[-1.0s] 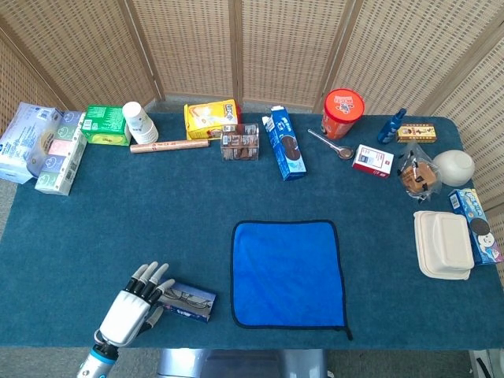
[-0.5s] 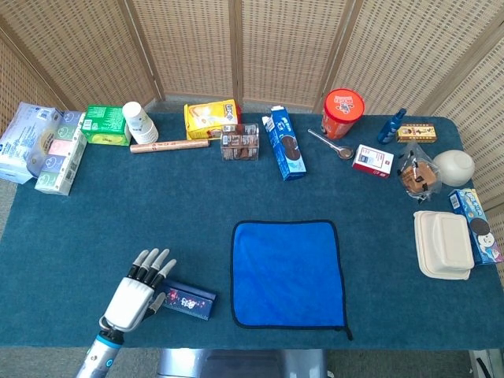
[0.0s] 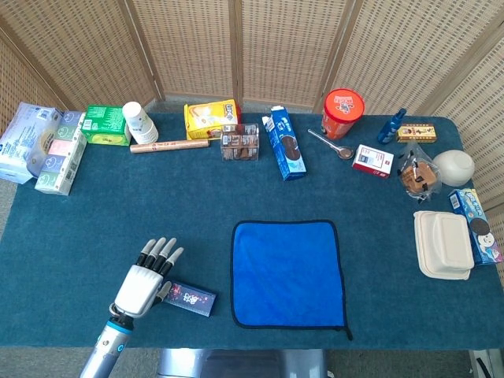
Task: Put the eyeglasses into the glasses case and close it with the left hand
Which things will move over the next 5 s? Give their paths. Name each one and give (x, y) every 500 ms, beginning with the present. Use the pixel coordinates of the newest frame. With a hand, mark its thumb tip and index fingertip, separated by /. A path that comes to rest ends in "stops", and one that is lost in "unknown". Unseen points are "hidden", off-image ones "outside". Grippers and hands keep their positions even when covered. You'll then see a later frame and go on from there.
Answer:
dark blue glasses case: (184, 297) (184, 296) (184, 296) (184, 296) (184, 296) (184, 296) (185, 296) (184, 290) (176, 265) (174, 259) (174, 258)
left hand: (169, 283)/(183, 249) (170, 280)/(181, 246) (165, 293)/(177, 255) (162, 307)/(181, 267) (168, 311)/(187, 274) (173, 309)/(187, 278) (176, 309)/(186, 278) (178, 302)/(183, 271) (173, 278)/(174, 249) (169, 275)/(176, 235) (158, 284)/(166, 240)
right hand: outside outside outside outside outside outside (475, 351)/(502, 304) outside (481, 348)/(502, 302) (476, 346)/(500, 299) (468, 339)/(490, 291)

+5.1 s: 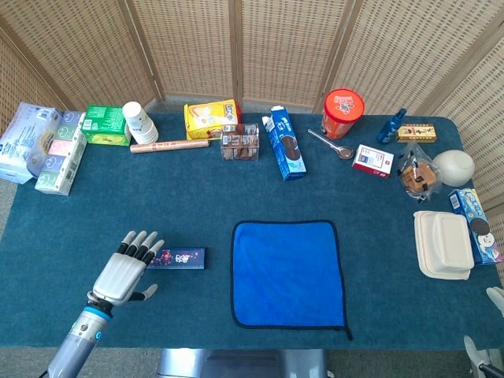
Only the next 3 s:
left hand: (156, 286)/(163, 242) (169, 275)/(175, 235) (183, 273)/(185, 241) (178, 272)/(186, 229) (157, 274)/(161, 229) (123, 293)/(118, 246) (99, 305)/(87, 257)
right hand: (466, 337)/(488, 289) (466, 335)/(489, 287) (472, 337)/(497, 290) (471, 336)/(496, 288) (465, 331)/(487, 283) (447, 314)/(463, 268) (429, 298)/(441, 253)

